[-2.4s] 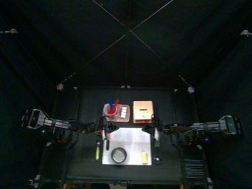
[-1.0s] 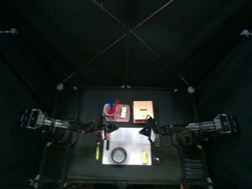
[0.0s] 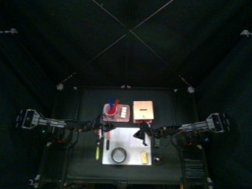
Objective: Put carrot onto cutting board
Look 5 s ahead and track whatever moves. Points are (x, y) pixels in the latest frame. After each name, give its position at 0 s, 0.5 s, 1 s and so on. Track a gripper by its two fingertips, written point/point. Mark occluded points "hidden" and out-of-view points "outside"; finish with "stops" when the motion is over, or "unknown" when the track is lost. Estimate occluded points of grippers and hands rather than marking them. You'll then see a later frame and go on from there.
orange toy carrot: (100, 129) (100, 129) (100, 129) (100, 129) (100, 129) (100, 129) (100, 129) (100, 129) (101, 128) (107, 127) (118, 127)
robot's left gripper: (115, 125)/(116, 130) (106, 117)/(107, 121) (101, 112)/(102, 116) (100, 112)/(102, 116) stops
robot's right gripper: (135, 136)/(135, 136) (126, 139)/(127, 133) (114, 135)/(115, 126) (106, 135)/(105, 126) (101, 133)/(101, 125) (98, 133)/(98, 124) (98, 133)/(97, 126) (97, 134)/(97, 127) (97, 132)/(97, 128) (101, 126)/(101, 122) (117, 127)/(117, 124)

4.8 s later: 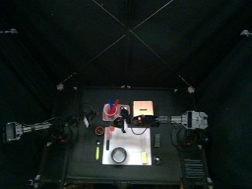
orange toy carrot: (112, 126) (125, 133) (131, 144) (134, 147) (134, 144) (135, 142) (135, 140) (135, 140) (133, 139) stops
robot's right gripper: (112, 126)/(112, 122) (124, 132)/(124, 128) (130, 143)/(131, 141) (132, 145)/(133, 142) (132, 136)/(134, 134) (133, 135)/(136, 133) (132, 136)/(137, 132) (133, 136)/(137, 132) (131, 135)/(136, 131) (131, 135)/(136, 131) (133, 132)/(137, 126)

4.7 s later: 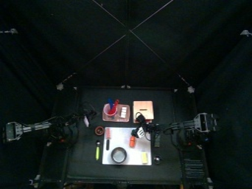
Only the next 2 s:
robot's left gripper: (99, 112)/(101, 116) (101, 113)/(102, 117) (104, 115)/(105, 120) stops
robot's right gripper: (131, 135)/(136, 130) (135, 131)/(139, 124) (138, 125)/(140, 116) (135, 128)/(138, 120) (138, 133)/(140, 125)

